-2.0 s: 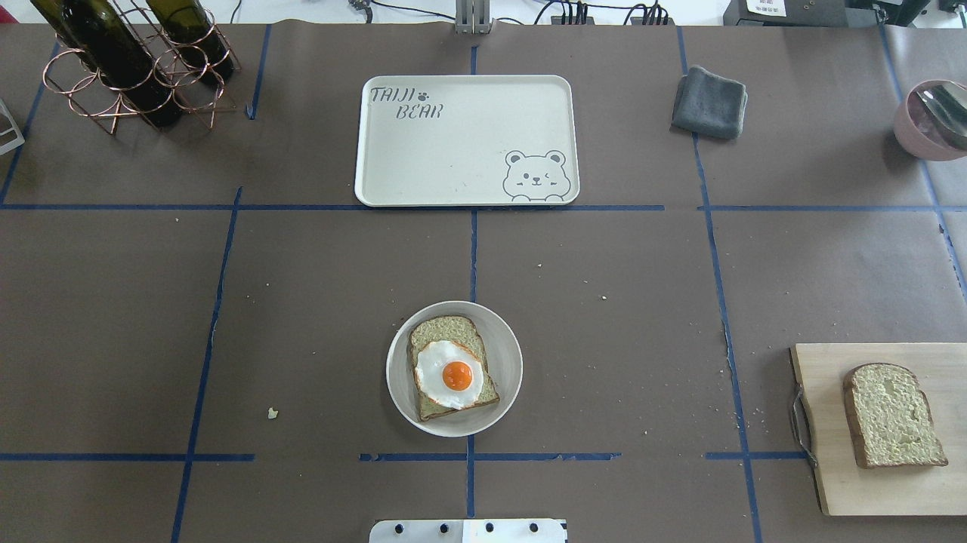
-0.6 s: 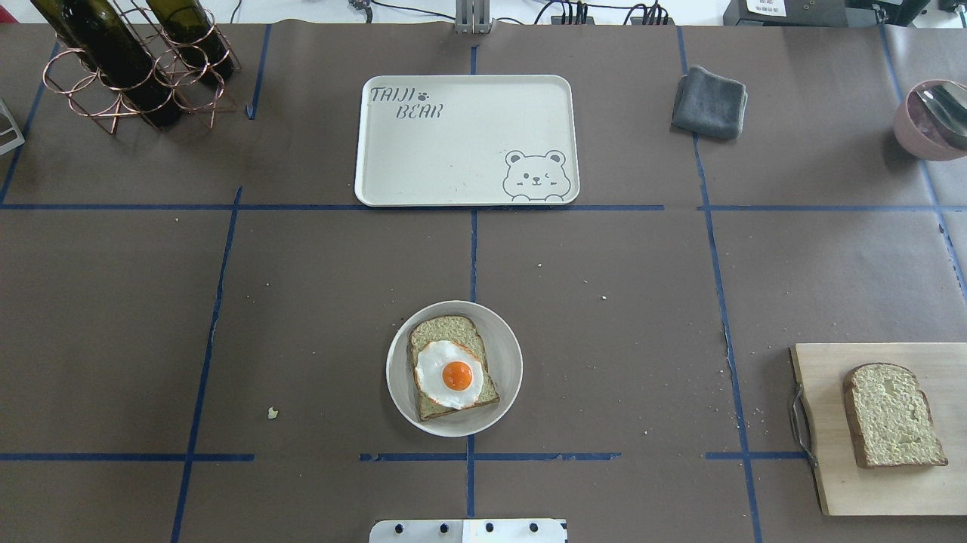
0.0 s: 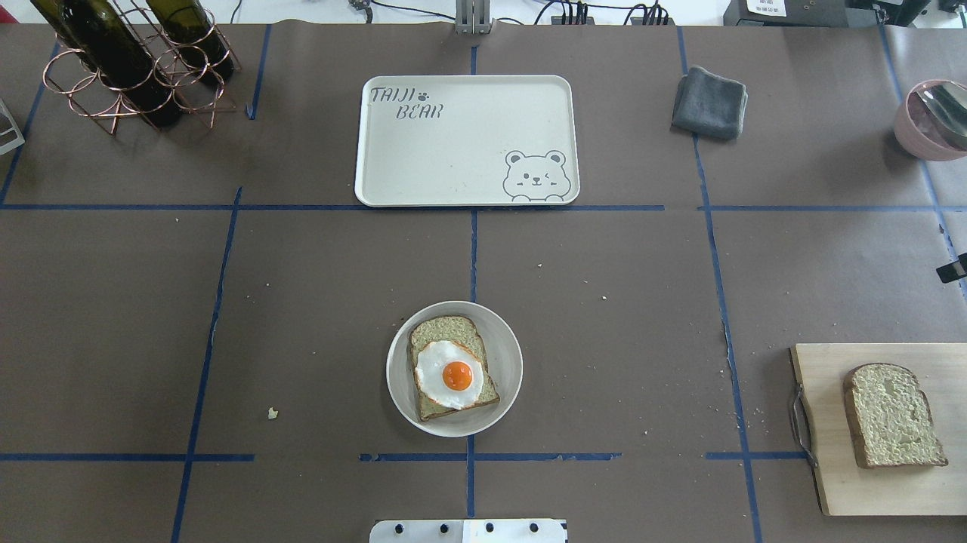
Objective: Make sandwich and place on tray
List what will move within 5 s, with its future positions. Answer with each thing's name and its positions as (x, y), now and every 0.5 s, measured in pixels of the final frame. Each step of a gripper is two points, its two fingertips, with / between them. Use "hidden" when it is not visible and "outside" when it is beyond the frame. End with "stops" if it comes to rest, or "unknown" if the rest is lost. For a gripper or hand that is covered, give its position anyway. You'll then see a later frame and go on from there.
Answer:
plain bread slice: (893, 415) (893, 415) (893, 415) (893, 415) (891, 415) (887, 417) (878, 421) (845, 405) (710, 339) (528, 333) (459, 360)
robot's right gripper: (921, 312)/outside (900, 376)/(948, 374) (906, 397)/(954, 397) (913, 405)/(943, 406) (919, 410)/(934, 410) (925, 411)/(926, 411) (917, 413)/(918, 413) (859, 375)/(860, 375) (721, 299)/(722, 300) (552, 321)/(553, 322) (491, 344)/(492, 344)

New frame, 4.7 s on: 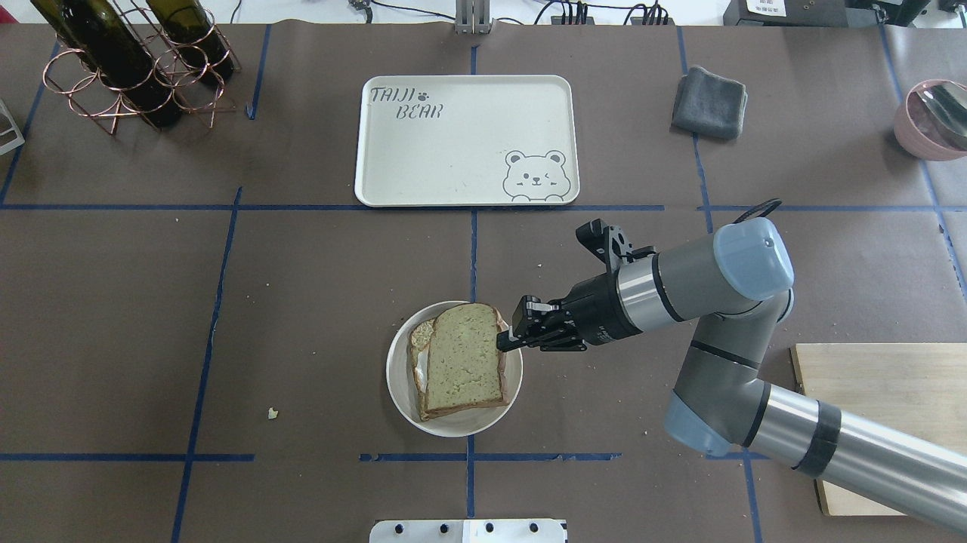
robot's left gripper: outside outside outside outside outside outside outside (169, 276)/(222, 273) (310, 361)/(358, 350) (359, 378)/(390, 371) (376, 381)/(395, 377)
robot's right gripper: (506, 340)/(507, 341) (487, 343)/(488, 344) (483, 345)/(484, 345) (485, 346)/(486, 346) (478, 344)/(494, 347) (469, 337)/(501, 344) (493, 292)/(534, 307) (592, 268)/(639, 289) (676, 273)/(722, 291) stops

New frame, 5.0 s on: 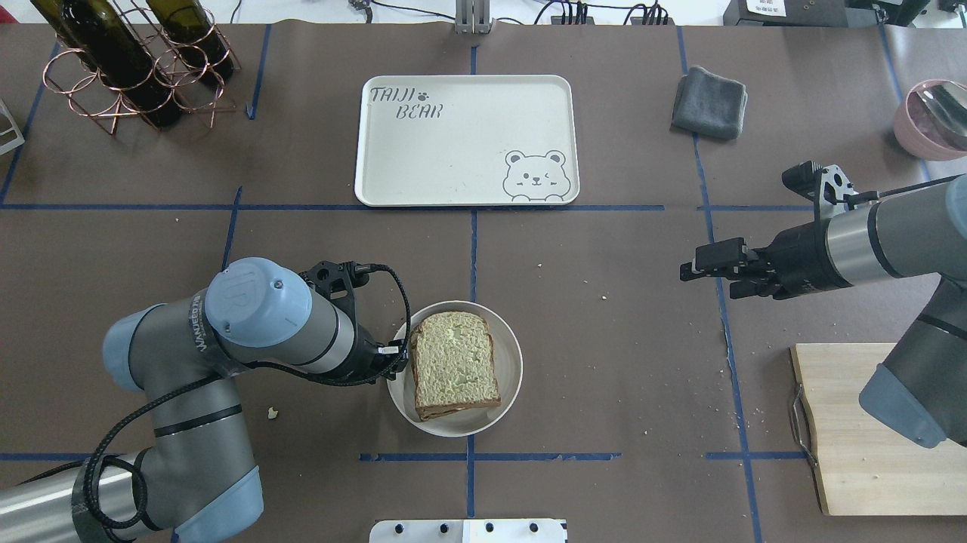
plain bread slice: (453, 363) (453, 363) (455, 365) (465, 369) (490, 335) (507, 271) (498, 186) (481, 125) stops
round white plate: (453, 368) (453, 368) (455, 370) (463, 377) (483, 345) (503, 285) (497, 200) (482, 138) (475, 134) stops
bread slice with egg: (452, 368) (452, 368) (453, 369) (460, 374) (481, 345) (498, 288) (492, 204) (476, 143) stops
fried egg: hidden hidden hidden hidden hidden (505, 289) (498, 203) (482, 139) stops
robot's left gripper: (378, 382)/(396, 378) (387, 389)/(402, 386) (393, 396)/(401, 394) (401, 394)/(404, 394) (427, 386)/(430, 384) (461, 326)/(463, 324) (482, 231)/(483, 228) (460, 189)/(461, 186) (452, 184)/(452, 181) (452, 187)/(457, 176) (438, 203)/(445, 191)
robot's right gripper: (683, 274)/(729, 291) (683, 274)/(729, 291) (683, 275)/(729, 291) (682, 274)/(729, 291) (694, 278)/(740, 295) (729, 270)/(775, 290) (738, 265)/(783, 286) (737, 265)/(783, 286) (737, 265)/(783, 286) (736, 265)/(782, 286) (743, 258)/(788, 280)

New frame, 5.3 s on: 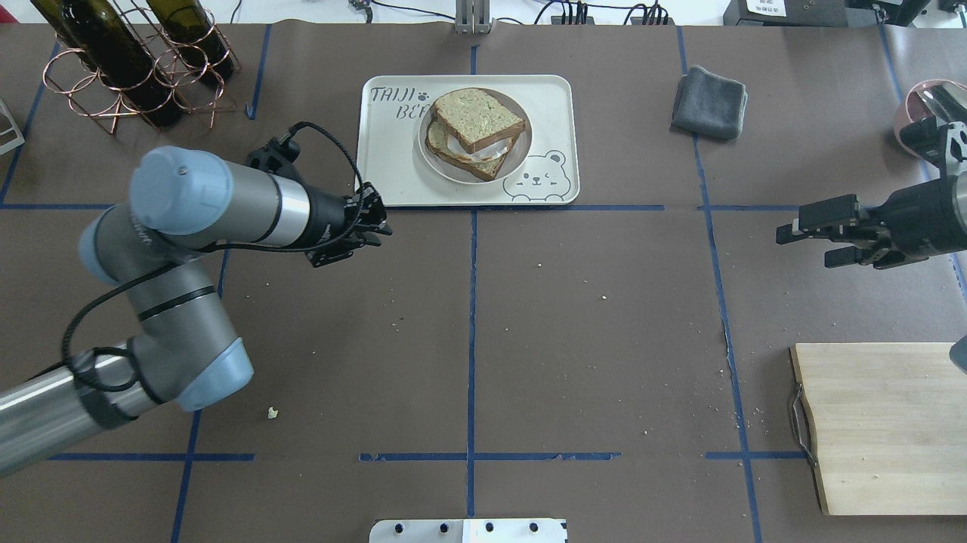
robot's left gripper: (374, 241)/(384, 231) (179, 260)/(195, 256) outside outside outside outside outside outside outside stops
robot's right gripper: (779, 239)/(824, 260) (877, 216)/(929, 223) outside outside outside outside outside outside outside outside outside

